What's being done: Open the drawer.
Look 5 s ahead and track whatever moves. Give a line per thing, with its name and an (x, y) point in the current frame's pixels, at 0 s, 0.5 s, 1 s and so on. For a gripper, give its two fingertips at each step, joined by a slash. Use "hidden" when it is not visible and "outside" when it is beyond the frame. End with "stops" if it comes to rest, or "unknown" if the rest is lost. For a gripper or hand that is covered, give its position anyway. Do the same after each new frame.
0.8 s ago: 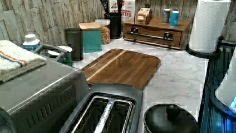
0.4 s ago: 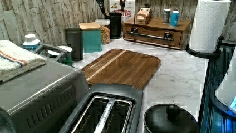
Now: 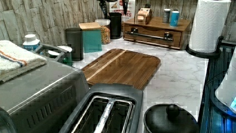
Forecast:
black robot gripper: (106, 17)/(125, 15) (116, 23)/(129, 19) (130, 28)/(140, 22) (141, 27)/(149, 20) (146, 28)/(152, 22) (141, 32)/(148, 24) (138, 32)/(145, 25) (138, 36)/(145, 28) (141, 43)/(147, 34) (141, 46)/(147, 36) (144, 47)/(150, 38)

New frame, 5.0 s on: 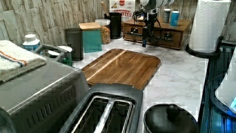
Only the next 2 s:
wooden drawer with metal bar handle: (154, 33) (153, 34) (151, 36) (146, 41) (145, 42)
black robot gripper: (144, 47)/(150, 38) (141, 50)/(147, 40) (136, 54)/(143, 43) (129, 60)/(137, 49) (127, 61)/(135, 50)

